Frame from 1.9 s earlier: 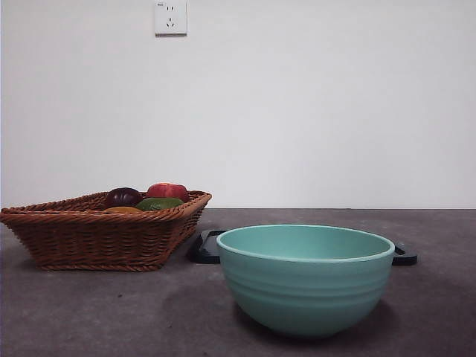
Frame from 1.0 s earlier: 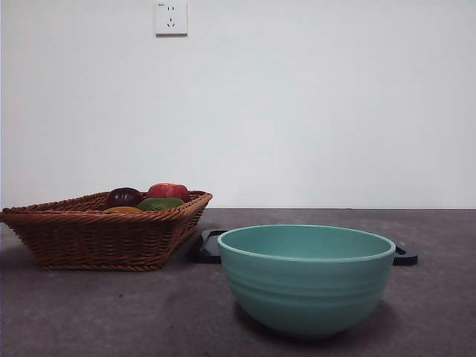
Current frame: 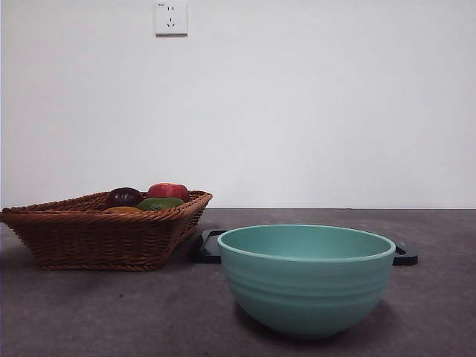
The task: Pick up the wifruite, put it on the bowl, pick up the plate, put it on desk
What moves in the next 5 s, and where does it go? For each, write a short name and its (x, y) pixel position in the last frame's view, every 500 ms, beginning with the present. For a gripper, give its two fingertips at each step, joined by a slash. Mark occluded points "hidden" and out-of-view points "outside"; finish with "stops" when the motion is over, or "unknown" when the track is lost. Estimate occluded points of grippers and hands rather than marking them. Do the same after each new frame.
orange fruit: (122, 225) (122, 225) (122, 225) (122, 225) (122, 220) (123, 190) (209, 81) (280, 203) (298, 273) (303, 281) (304, 281)
left gripper: outside (64, 83)/(129, 57) (96, 180)/(159, 176) (99, 219)/(158, 217) (98, 220)/(149, 219) (104, 185)/(148, 188) (182, 86)/(239, 69) (258, 198)/(312, 205) (276, 268)/(330, 280) (276, 153)/(337, 137) (146, 37)/(201, 20)

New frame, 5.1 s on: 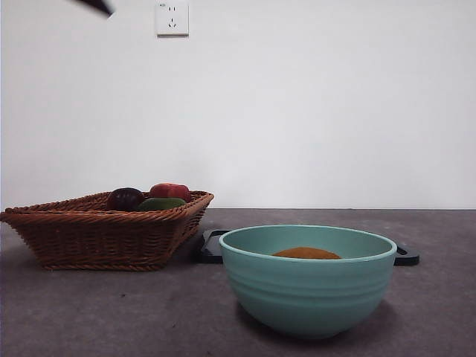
teal bowl: (306, 279) (306, 279) (306, 279) (306, 279) (300, 255) (279, 158) (285, 191) (285, 223) stops
left gripper: (112, 15)/(165, 0) (59, 63)/(78, 0) (62, 60)/(80, 0) (62, 60)/(80, 0) (63, 59)/(81, 0) (66, 57)/(84, 0) stops
right gripper: outside outside (396, 68)/(450, 114) (349, 208)/(382, 219) (333, 242)/(351, 241) (319, 148)/(331, 150) (317, 181)/(326, 181) (315, 214)/(326, 213) (327, 100)/(348, 106) outside outside

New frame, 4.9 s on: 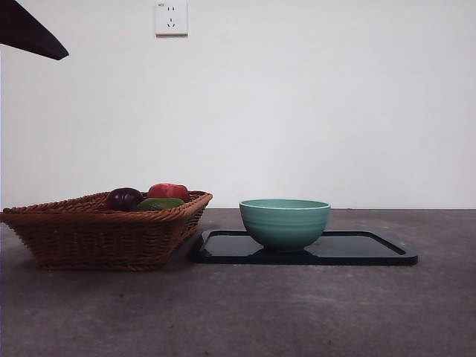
orange fruit: hidden hidden hidden hidden hidden hidden (283, 223) hidden (295, 127) (205, 9) (111, 53)
left gripper: (67, 57)/(84, 0) (69, 56)/(86, 0) (155, 36)/(181, 4) (247, 113)/(284, 101) (272, 181)/(308, 181) (281, 210)/(312, 216) (277, 223)/(305, 229) (276, 229)/(298, 234) (282, 140)/(311, 143) outside (71, 55)/(119, 57)

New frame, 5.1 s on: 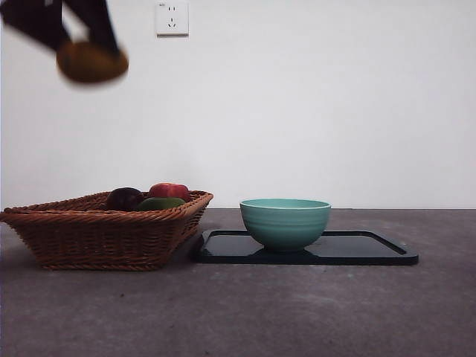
orange fruit: (92, 62) (104, 206) (106, 222) stops
teal bowl: (284, 224) (284, 224) (284, 224) (284, 224) (284, 224) (284, 224) (284, 224) (284, 224) (285, 210) (291, 101) (292, 178)
left gripper: (71, 55)/(119, 57) (91, 203)/(127, 206) (83, 222)/(129, 221) (85, 151)/(140, 129) (80, 47)/(124, 8) (65, 23)/(100, 0) stops
right gripper: outside outside outside outside outside outside (309, 116)/(346, 131) (300, 195)/(337, 205) (312, 203)/(326, 205) (328, 100)/(338, 101) (330, 165)/(343, 167)

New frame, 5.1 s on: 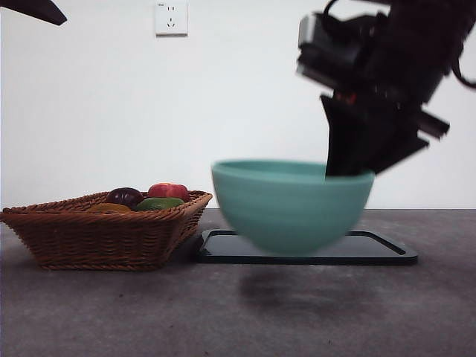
teal bowl: (292, 206) (306, 270) (303, 276) stops
right gripper: (329, 190)/(344, 191) (344, 260)/(358, 261) (321, 196)/(354, 203) outside outside outside outside outside outside outside outside

